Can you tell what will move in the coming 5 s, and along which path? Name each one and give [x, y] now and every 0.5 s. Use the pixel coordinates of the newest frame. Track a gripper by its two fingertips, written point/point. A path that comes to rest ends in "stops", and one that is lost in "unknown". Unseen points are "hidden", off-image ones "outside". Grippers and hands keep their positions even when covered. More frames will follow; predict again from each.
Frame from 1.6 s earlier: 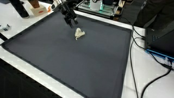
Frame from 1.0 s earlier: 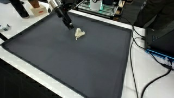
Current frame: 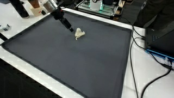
gripper: [69, 29]/[73, 31] [68, 30]/[74, 34] [69, 31]/[77, 36] [70, 32]/[80, 38] [70, 32]/[81, 38] [73, 28]/[82, 36] [75, 28]/[84, 37] [77, 29]/[86, 38] [77, 29]/[86, 38] [77, 29]/[86, 37] [75, 27]/[85, 34]

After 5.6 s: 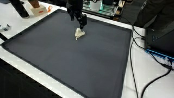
gripper: [73, 21]/[81, 28] [70, 14]/[77, 21] [69, 9]/[76, 16] [73, 11]/[79, 18] [78, 20]/[82, 27] [78, 25]/[80, 33] [78, 29]/[79, 36] [78, 32]/[79, 35] [78, 33]/[79, 34] [78, 33]/[79, 35] [78, 30]/[79, 36]

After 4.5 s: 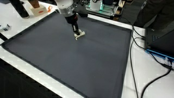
gripper: [78, 33]/[79, 35] [78, 30]/[79, 36] [76, 27]/[79, 34] [75, 24]/[80, 26] [75, 23]/[79, 21] [76, 23]/[78, 21] [76, 25]/[78, 24] [75, 26]/[75, 27] [75, 27]/[73, 29] [75, 27]/[71, 32] [73, 26]/[69, 34]

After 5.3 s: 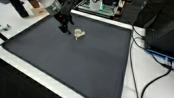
gripper: [73, 25]/[70, 33] [72, 24]/[71, 33] [72, 26]/[74, 36] [73, 27]/[77, 38] [74, 29]/[80, 40] [75, 31]/[83, 41] [75, 29]/[84, 38] [76, 28]/[85, 35] [77, 26]/[87, 33] [77, 25]/[88, 30] [78, 24]/[89, 26]

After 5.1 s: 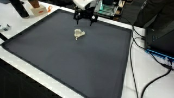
gripper: [78, 24]/[89, 25] [76, 20]/[89, 20] [74, 12]/[88, 11] [72, 7]/[87, 6] [73, 11]/[87, 9] [76, 28]/[88, 24] [75, 32]/[85, 29] [75, 32]/[85, 30] [74, 34]/[84, 32] [76, 35]/[81, 34] [78, 35]/[80, 35]

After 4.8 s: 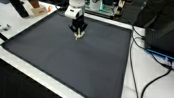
gripper: [78, 35]/[80, 35] [78, 35]/[80, 35] [76, 35]/[82, 34] [73, 35]/[84, 33] [73, 33]/[84, 31] [70, 24]/[83, 24] [67, 12]/[82, 13] [67, 5]/[82, 6] [69, 4]/[84, 3] [70, 9]/[82, 5] [72, 18]/[81, 14]

